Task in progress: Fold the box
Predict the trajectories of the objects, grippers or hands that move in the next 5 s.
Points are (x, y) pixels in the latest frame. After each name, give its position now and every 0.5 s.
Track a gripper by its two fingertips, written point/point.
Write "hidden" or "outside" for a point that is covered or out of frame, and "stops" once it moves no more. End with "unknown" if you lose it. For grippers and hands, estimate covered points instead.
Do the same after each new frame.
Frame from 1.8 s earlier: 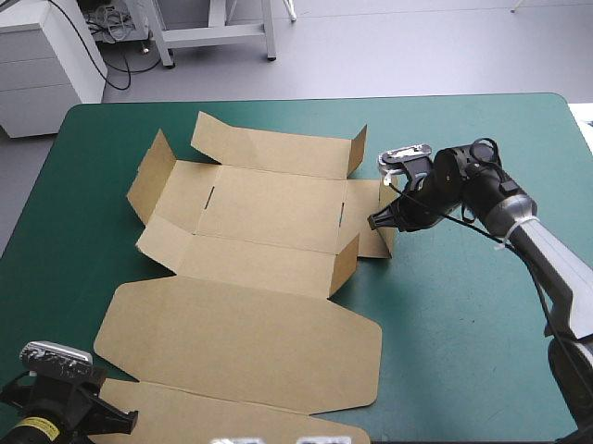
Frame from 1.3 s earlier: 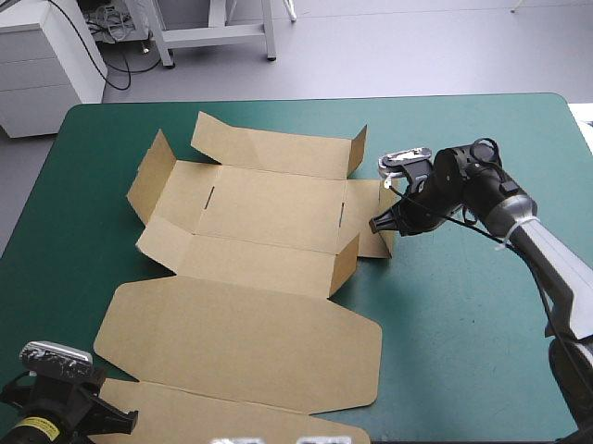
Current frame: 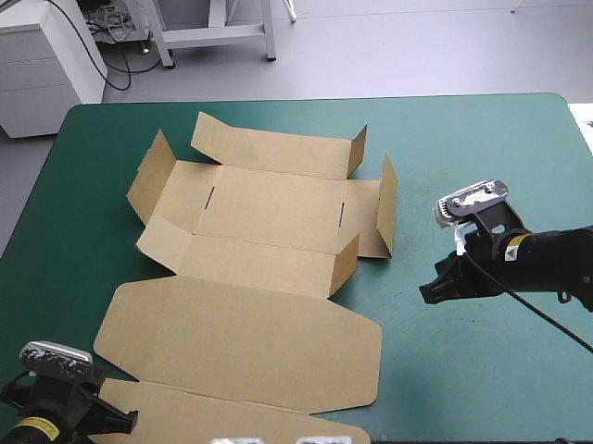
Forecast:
brown cardboard box: (256, 284) (256, 284) (256, 284) (256, 284) (256, 284) (256, 284) (256, 284) (256, 284) (255, 283) (255, 283) (281, 287)
right gripper: (439, 283)/(446, 280) (433, 278)/(450, 287) (420, 271)/(446, 293) (397, 257)/(417, 276) (373, 251)/(394, 262) (357, 251)/(379, 257) (342, 257)/(366, 261) (333, 266)/(359, 265) (338, 265)/(352, 263) (341, 264)/(348, 262) (353, 246)/(359, 243)

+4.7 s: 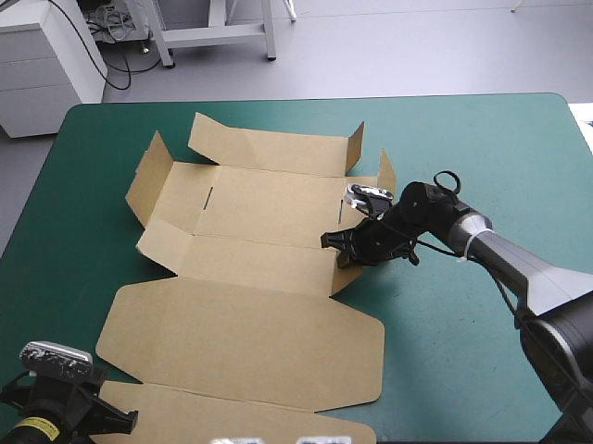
brown cardboard box: (256, 283) (293, 289) (287, 293) (280, 296) (273, 300) (275, 303) stops
right gripper: (341, 264)/(347, 262) (358, 238)/(364, 235) (331, 227)/(335, 223) (303, 217)/(305, 212) (279, 210)/(279, 203) (277, 215)/(277, 202) (299, 204)/(303, 183) (343, 179)/(352, 156) (436, 168)/(454, 153) (508, 245)/(530, 242) (510, 303)/(534, 302)

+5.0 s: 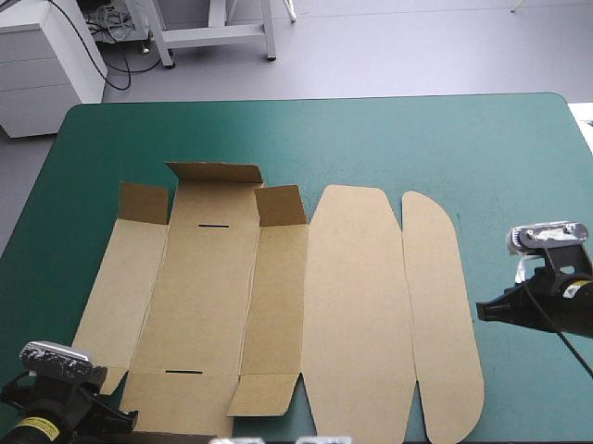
left gripper: (94, 388)/(87, 387) (105, 380)/(99, 377) (98, 283)/(91, 282) (57, 224)/(49, 224) (9, 241)/(3, 243) (4, 262)/(1, 266) (16, 295)/(2, 290) (66, 323)/(51, 307) (91, 331)/(74, 320) (110, 326)/(96, 321) (124, 328)/(119, 330)

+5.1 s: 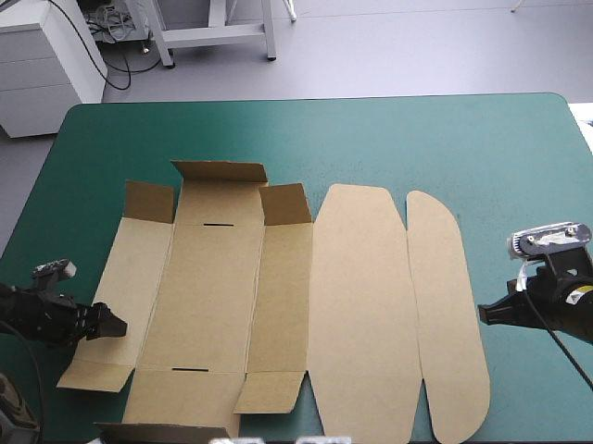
brown cardboard box: (283, 302) (307, 298) (313, 297) (315, 297) (312, 296) (306, 289) (313, 292) (334, 307) (352, 309) (357, 308) (357, 308)
left gripper: (126, 328)/(123, 332) (150, 311)/(147, 315) (163, 303)/(161, 308) (166, 309)/(162, 312) (159, 310)/(154, 312) (162, 267)/(157, 266) (199, 203)/(195, 197) (251, 199)/(250, 192) (285, 200)/(284, 194) (298, 201)/(298, 194) (302, 202)/(302, 196)
right gripper: (511, 302)/(538, 302) (511, 302)/(538, 302) (511, 302)/(538, 302) (511, 302)/(538, 302) (511, 302)/(538, 302) (511, 302)/(538, 302) (510, 302)/(537, 302) (508, 302)/(535, 302) (508, 302)/(535, 302) (502, 299)/(525, 302) (491, 293)/(509, 300)

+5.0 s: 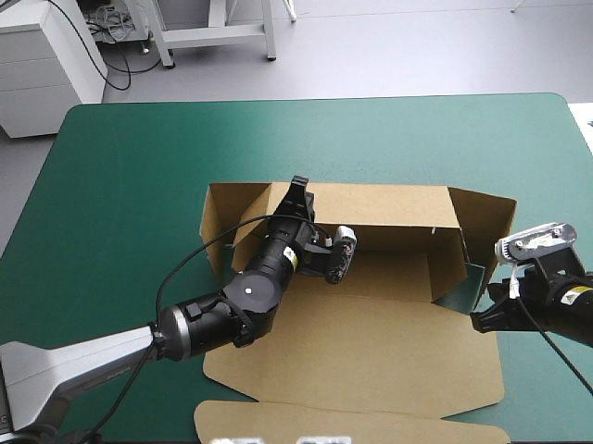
brown cardboard box: (357, 308) (357, 308) (355, 309) (355, 309) (354, 309) (349, 311) (343, 312) stops
right gripper: (490, 292)/(508, 300) (461, 293)/(470, 314) (465, 251)/(473, 273) (466, 170)/(481, 185) (465, 184)/(479, 192) (458, 218)/(471, 230) (451, 250)/(464, 264) (443, 274)/(459, 288) (429, 274)/(447, 290) (418, 265)/(439, 283) (425, 252)/(439, 274)

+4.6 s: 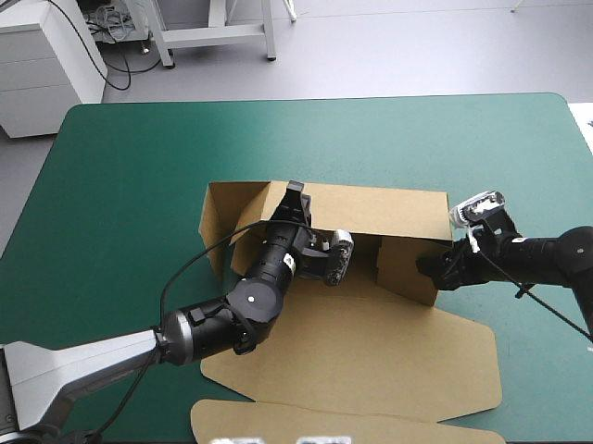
brown cardboard box: (342, 313) (342, 312) (346, 310) (348, 309) (348, 309) (348, 307) (352, 300) (350, 291) (344, 286) stops
left gripper: (301, 204)/(301, 198) (302, 204)/(302, 198) (297, 204)/(297, 197) (294, 203)/(294, 197) (304, 214)/(306, 199) (336, 246)/(336, 219) (283, 228)/(241, 194) (195, 209)/(134, 182) (146, 223)/(112, 212) (119, 227)/(109, 225) (121, 229)/(112, 228)
right gripper: (417, 265)/(438, 282) (427, 250)/(440, 273) (428, 237)/(439, 249) (426, 230)/(436, 232) (427, 228)/(435, 230) (428, 225)/(436, 225) (413, 199)/(420, 198) (396, 176)/(405, 176) (402, 158)/(412, 158) (416, 143)/(426, 142) (403, 175)/(411, 174)

